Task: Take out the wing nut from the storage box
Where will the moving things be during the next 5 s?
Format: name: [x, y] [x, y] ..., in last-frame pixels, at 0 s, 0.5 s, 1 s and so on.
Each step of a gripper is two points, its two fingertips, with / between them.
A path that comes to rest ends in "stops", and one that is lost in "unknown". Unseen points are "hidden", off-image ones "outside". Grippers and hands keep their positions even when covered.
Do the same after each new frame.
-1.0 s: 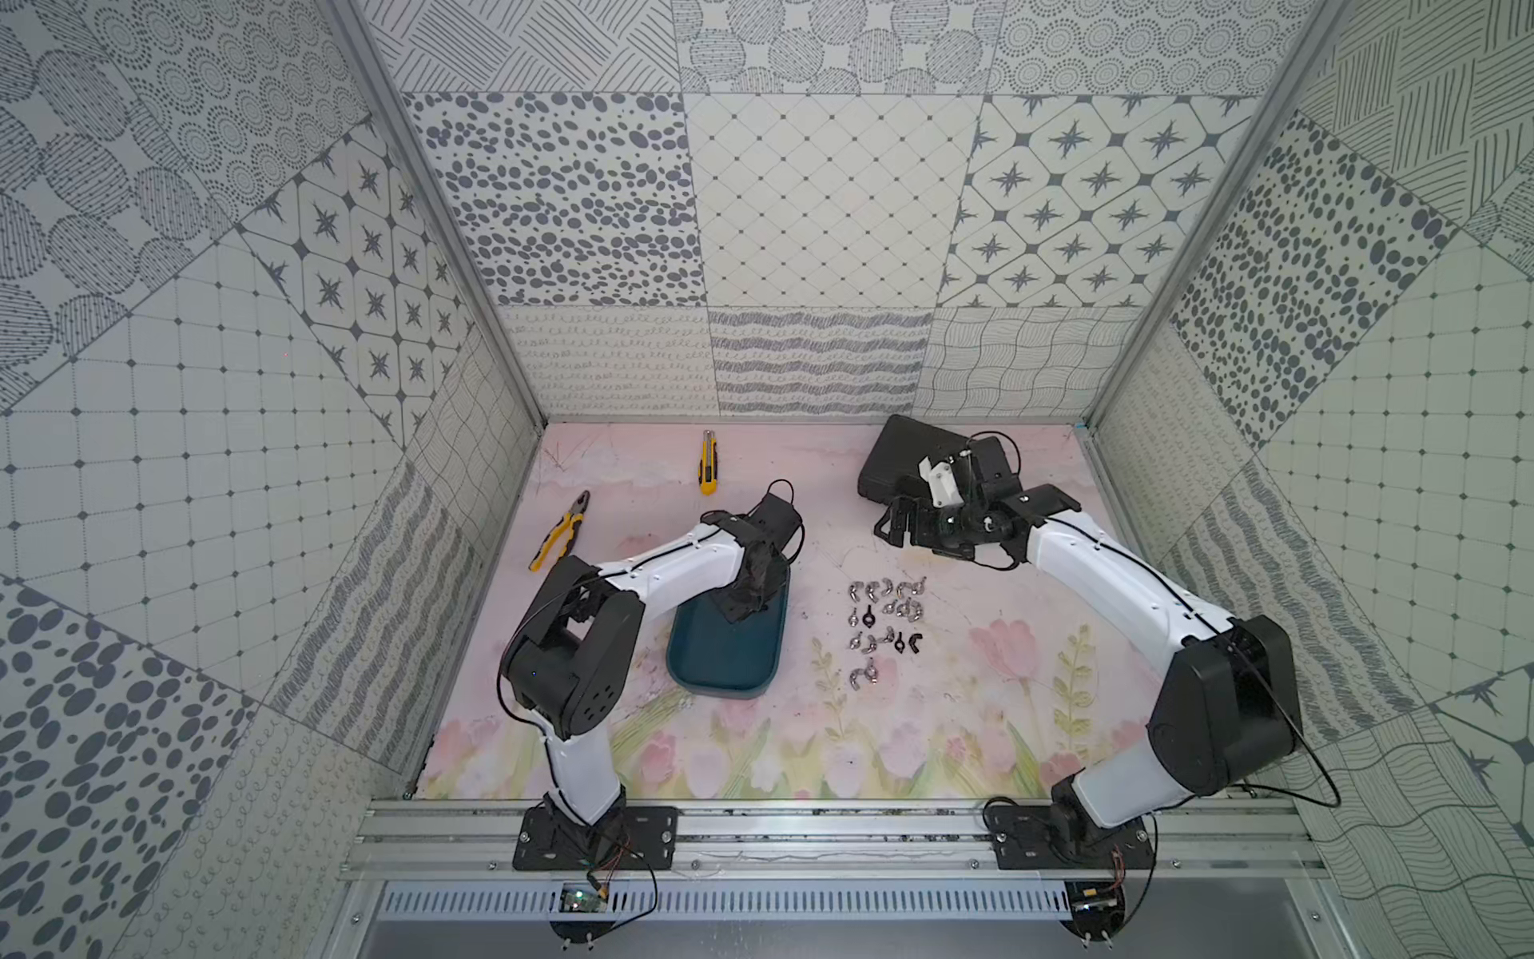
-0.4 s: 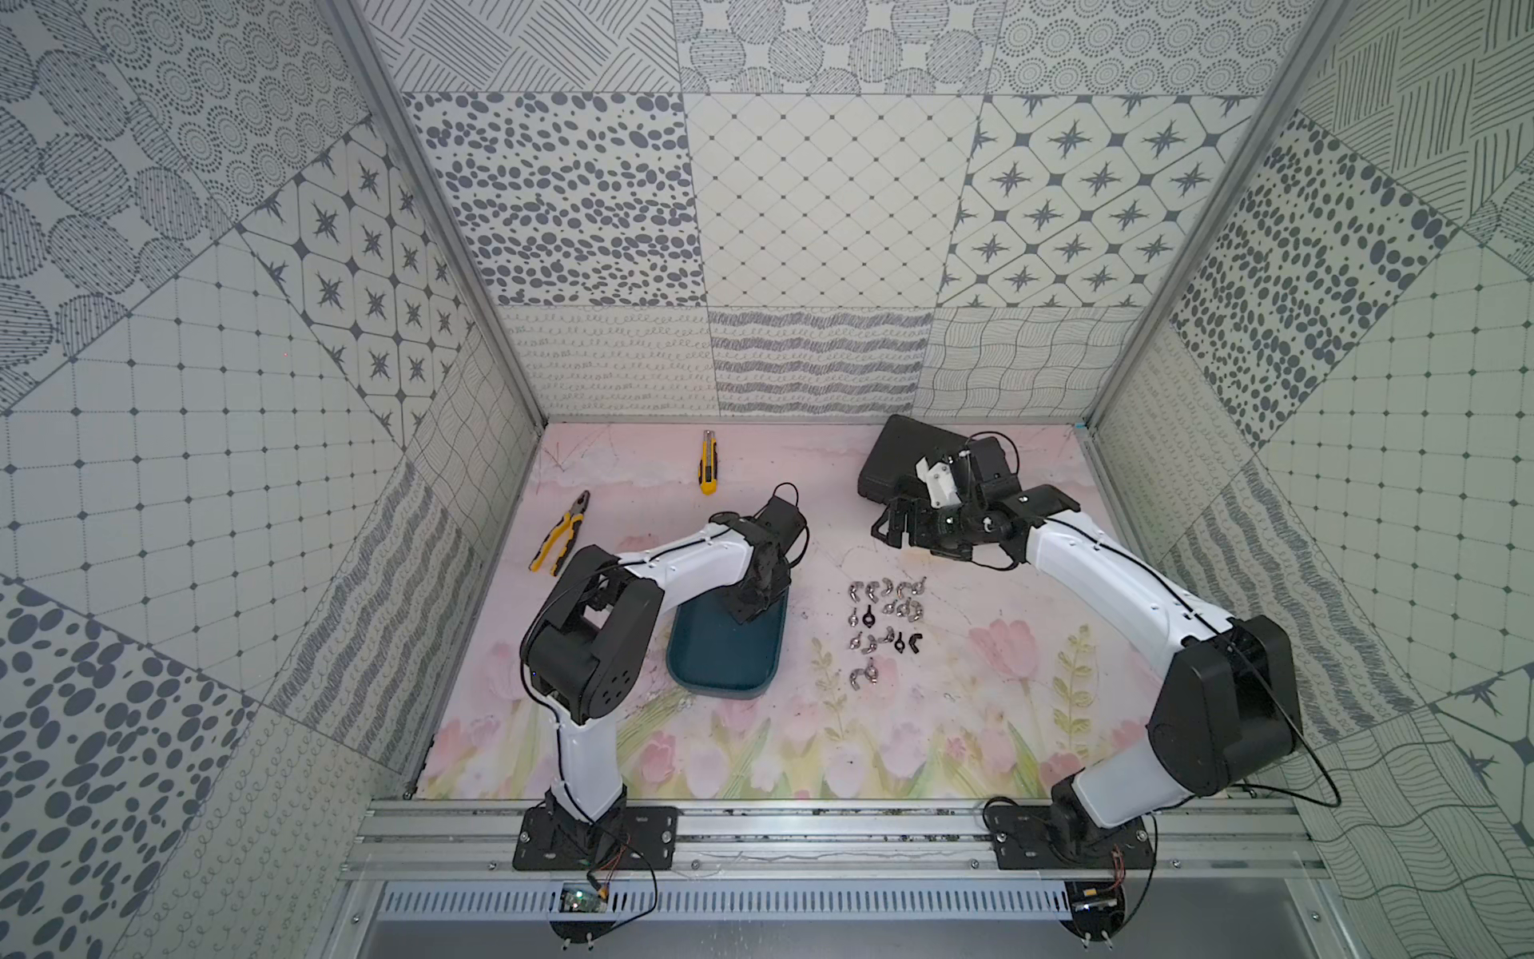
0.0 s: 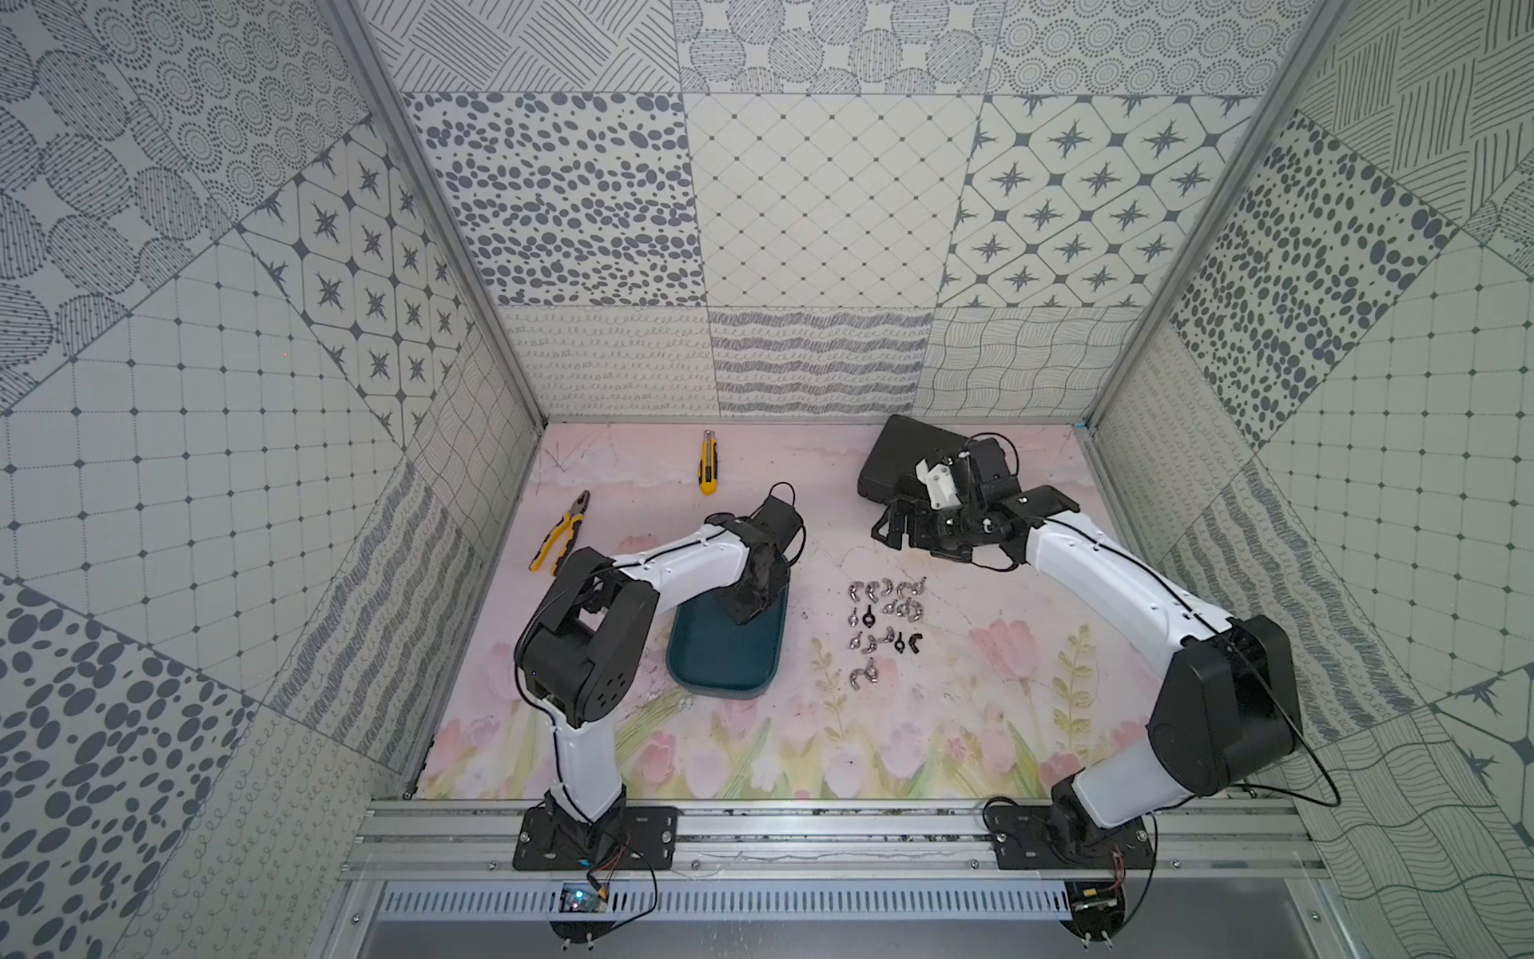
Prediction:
robot's left gripper: [753, 608]/[758, 604] [751, 592]/[756, 588] [829, 593]/[835, 591] [886, 655]/[892, 655] [885, 673]/[891, 673] [881, 640]/[901, 639] [736, 541]/[796, 524] [615, 588]/[673, 560] [599, 571]/[659, 555] [602, 585]/[659, 576] [615, 577]/[670, 570]
robot's right gripper: [872, 532]/[921, 544] [877, 531]/[925, 543] [926, 527]/[974, 547] [951, 529]/[999, 553] [952, 528]/[1000, 553] [951, 529]/[999, 553] [928, 539]/[979, 556] [920, 547]/[972, 562] [917, 546]/[968, 560] [912, 546]/[962, 560] [917, 535]/[969, 546]

